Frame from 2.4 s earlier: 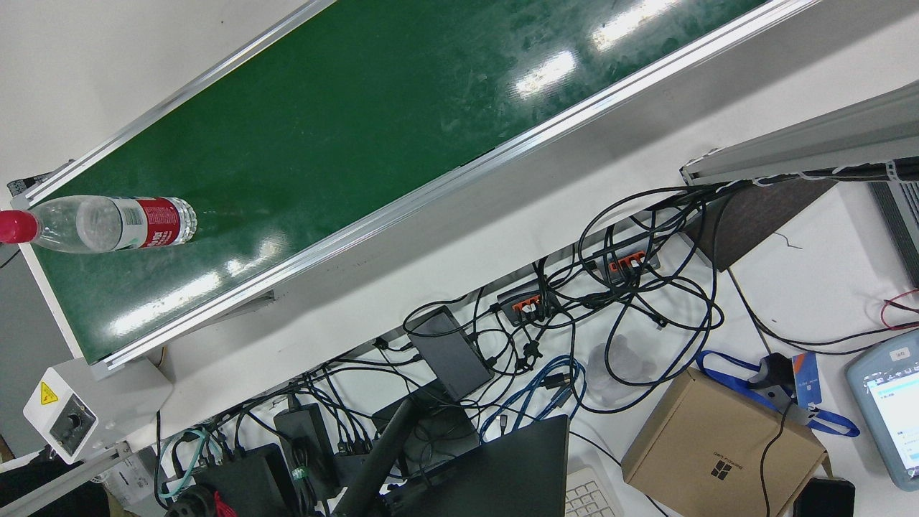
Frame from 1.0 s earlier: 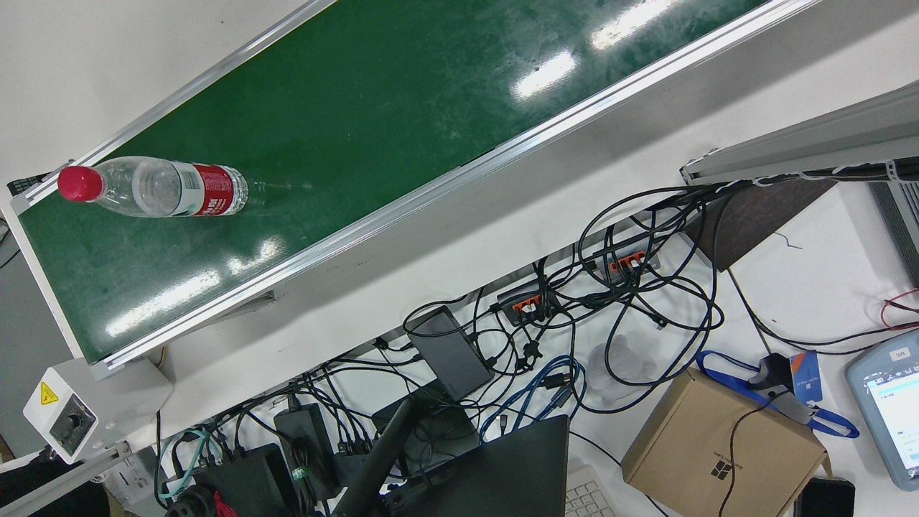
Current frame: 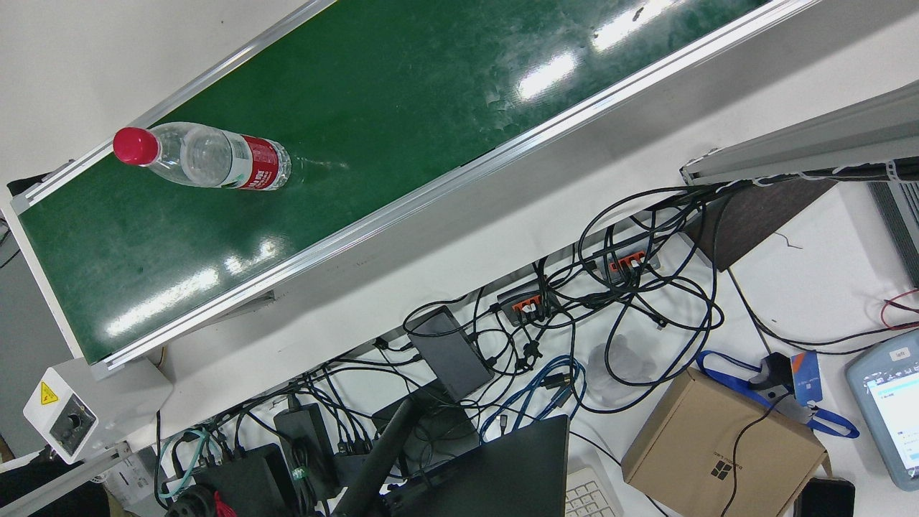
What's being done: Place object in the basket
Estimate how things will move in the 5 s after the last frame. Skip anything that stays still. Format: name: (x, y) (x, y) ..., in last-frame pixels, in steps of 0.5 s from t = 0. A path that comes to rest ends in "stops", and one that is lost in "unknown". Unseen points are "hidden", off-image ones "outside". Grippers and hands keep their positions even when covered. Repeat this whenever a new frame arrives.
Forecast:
clear water bottle with red cap: (204, 157) (228, 142) (253, 126) (280, 110) (306, 94) (334, 77) (362, 60) (390, 44) (422, 27) (453, 10) (484, 2)

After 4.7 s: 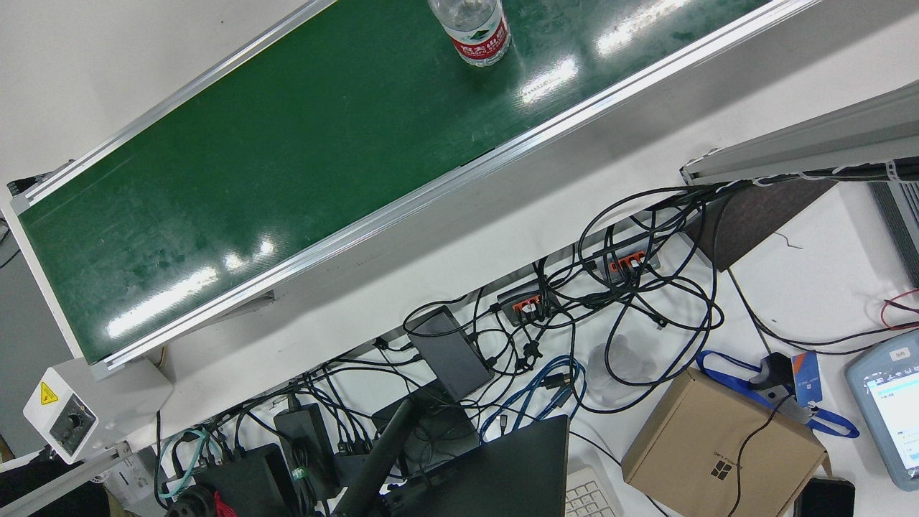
clear water bottle with red cap: (467, 3) (497, 2) (527, 1) (547, 0) hidden hidden hidden hidden hidden hidden hidden

